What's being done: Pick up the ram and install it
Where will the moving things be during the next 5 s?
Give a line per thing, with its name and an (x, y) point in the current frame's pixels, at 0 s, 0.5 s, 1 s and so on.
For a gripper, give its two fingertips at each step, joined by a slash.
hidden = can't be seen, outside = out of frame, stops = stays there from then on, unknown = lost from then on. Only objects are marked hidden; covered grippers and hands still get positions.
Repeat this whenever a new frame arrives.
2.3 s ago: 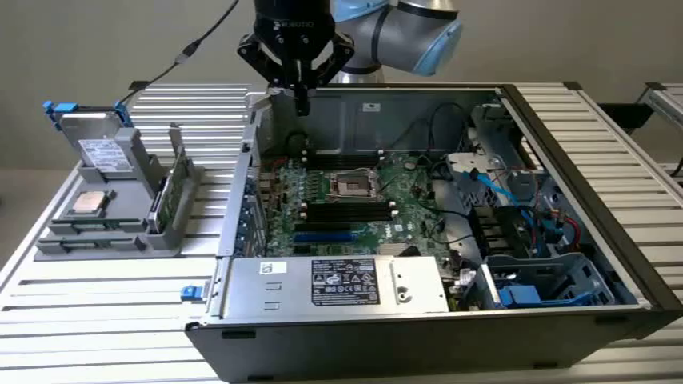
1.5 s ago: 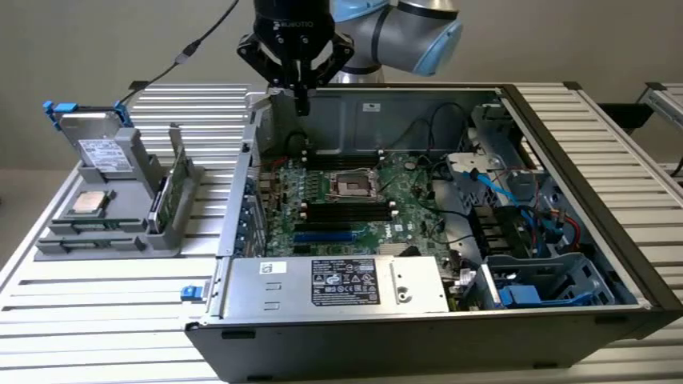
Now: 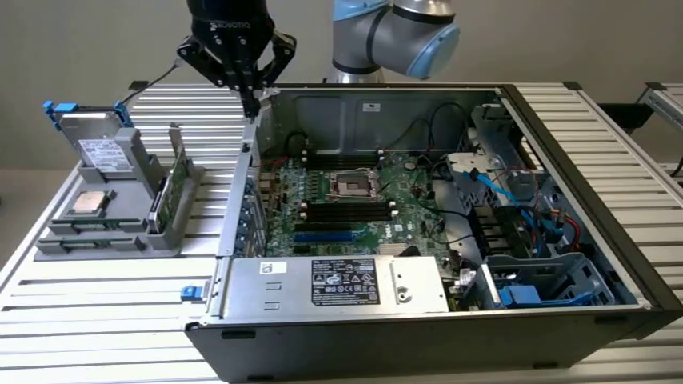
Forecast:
gripper: (253, 110)/(253, 110) (235, 111)/(235, 111) (217, 111)/(217, 111) (199, 112)/(198, 112) (179, 113)/(179, 113) (159, 114)/(159, 114) (140, 115)/(140, 115) (122, 118)/(122, 118) (104, 122)/(103, 122) (86, 127)/(86, 127) (73, 131)/(73, 131)

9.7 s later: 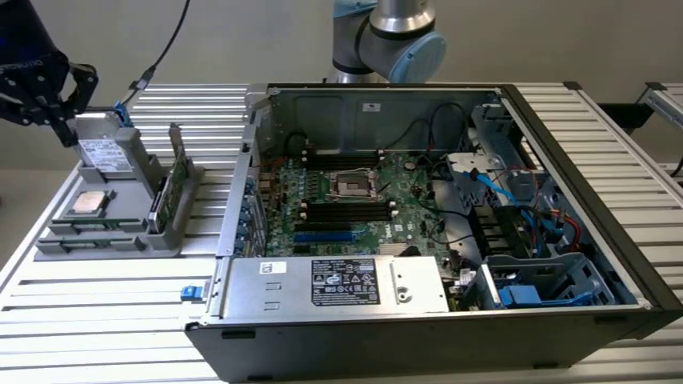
gripper: (70, 139)/(69, 139) (69, 140)/(69, 140) (69, 142)/(69, 142) (69, 143)/(69, 143) (69, 145)/(68, 145) (68, 147)/(68, 147) (68, 148)/(68, 148) (68, 150)/(68, 150) stops

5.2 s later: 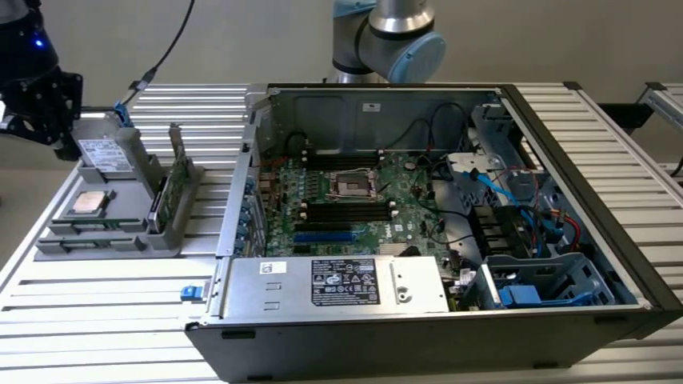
gripper: (69, 155)/(69, 155) (70, 156)/(69, 157) (70, 158)/(69, 158) (68, 158)/(68, 159) (68, 158)/(68, 158) (68, 158)/(68, 159) (70, 154)/(65, 163) (67, 153)/(57, 169) (63, 158)/(53, 174) (61, 168)/(51, 184) (58, 179)/(48, 196)

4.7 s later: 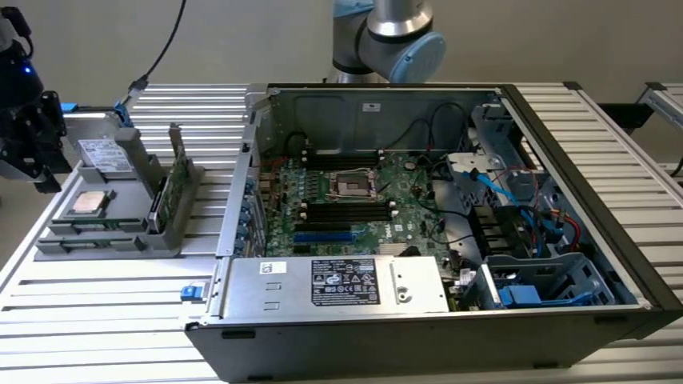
gripper: (60, 172)/(50, 189) (57, 183)/(47, 201) (55, 194)/(45, 213) (56, 201)/(47, 220) (60, 206)/(51, 224) (64, 210)/(55, 228) (69, 211)/(60, 229) (74, 212)/(66, 230) (78, 214)/(71, 231) (81, 217)/(73, 234) (83, 221)/(76, 238)

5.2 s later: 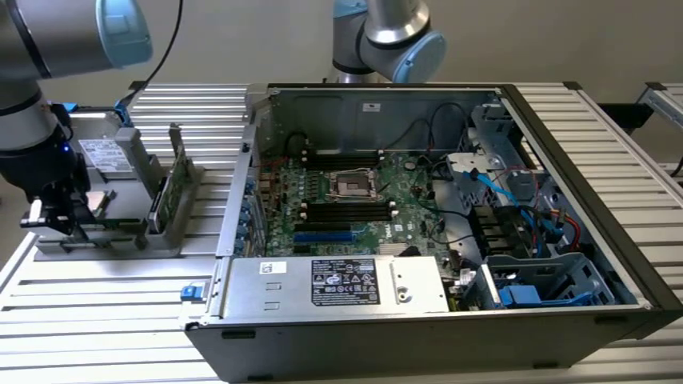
gripper: (84, 222)/(77, 240) (86, 228)/(79, 245) (89, 230)/(82, 248) (89, 232)/(83, 250) (92, 234)/(85, 251) (94, 234)/(88, 252) (97, 234)/(91, 252) (96, 236)/(91, 250) (95, 241)/(93, 245) stops

